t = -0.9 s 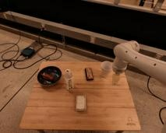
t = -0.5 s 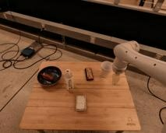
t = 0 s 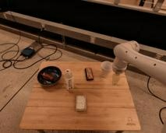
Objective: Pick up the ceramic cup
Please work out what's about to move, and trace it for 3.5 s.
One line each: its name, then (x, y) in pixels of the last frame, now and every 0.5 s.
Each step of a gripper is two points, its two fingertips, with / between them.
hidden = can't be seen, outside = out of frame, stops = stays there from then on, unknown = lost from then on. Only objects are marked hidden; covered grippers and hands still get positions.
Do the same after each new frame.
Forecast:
robot's right gripper: (113, 86)/(113, 71) (113, 86)/(113, 71) (113, 86)/(113, 71) (113, 86)/(113, 71) (111, 83)/(109, 68) (110, 83)/(105, 70) (109, 81)/(105, 73) (108, 75)/(108, 74)

